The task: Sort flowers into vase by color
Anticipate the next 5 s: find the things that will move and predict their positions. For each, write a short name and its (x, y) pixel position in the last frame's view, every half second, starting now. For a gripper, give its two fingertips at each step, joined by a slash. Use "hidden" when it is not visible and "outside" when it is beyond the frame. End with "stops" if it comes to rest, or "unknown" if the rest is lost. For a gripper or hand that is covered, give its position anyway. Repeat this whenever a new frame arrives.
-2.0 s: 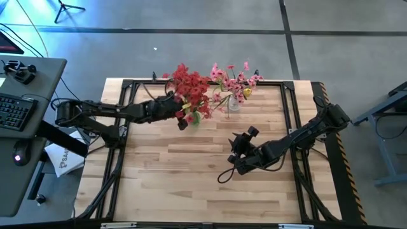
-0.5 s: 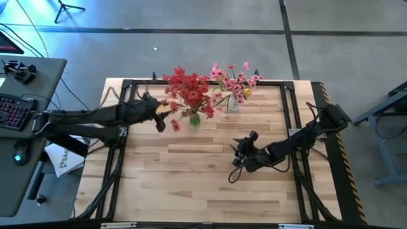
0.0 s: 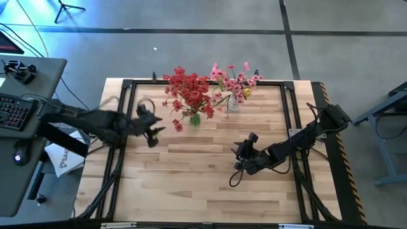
green vase with red flowers: (189, 96) (189, 96) (189, 96) (174, 86) (159, 76) (152, 72) stops
robot's left gripper: (162, 118)/(165, 126) (177, 115)/(181, 122) (192, 108)/(199, 117) (195, 106)/(197, 109) (166, 91)/(169, 93) (157, 85)/(161, 87) (153, 90)/(160, 94) (160, 108)/(165, 112) (170, 120)/(175, 127) (175, 123)/(179, 130) (175, 125)/(180, 132)
robot's right gripper: (231, 148)/(234, 143) (231, 149)/(233, 143) (230, 147)/(233, 141) (230, 147)/(233, 141) (230, 146)/(233, 141) (229, 146)/(232, 140) (229, 146)/(232, 141) (238, 143)/(241, 138) (237, 122)/(244, 115) (233, 104)/(242, 96) (231, 99)/(238, 94)

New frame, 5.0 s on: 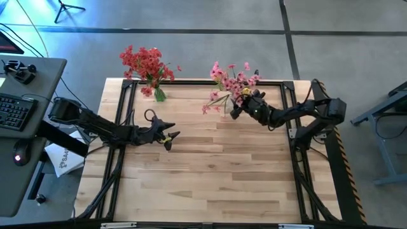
clear vase with pink flowers: (232, 87) (249, 81) (275, 78) (270, 79) (266, 81) stops
robot's left gripper: (175, 125)/(180, 132) (175, 125)/(180, 133) (175, 124)/(180, 131) (175, 124)/(180, 130) (175, 124)/(180, 130) (175, 124)/(180, 131) (175, 124)/(180, 131) (175, 123)/(180, 130) (176, 117)/(178, 122) (164, 120)/(164, 121) (155, 118)/(155, 118)
robot's right gripper: (231, 99)/(238, 94) (249, 95)/(253, 93) (264, 94)/(268, 93) (261, 95)/(271, 92) (263, 98)/(272, 94) (259, 109)/(264, 106) (249, 134)/(249, 133) (254, 133)/(254, 133) (257, 138)/(257, 138) (257, 138)/(257, 138) (262, 148)/(262, 148)

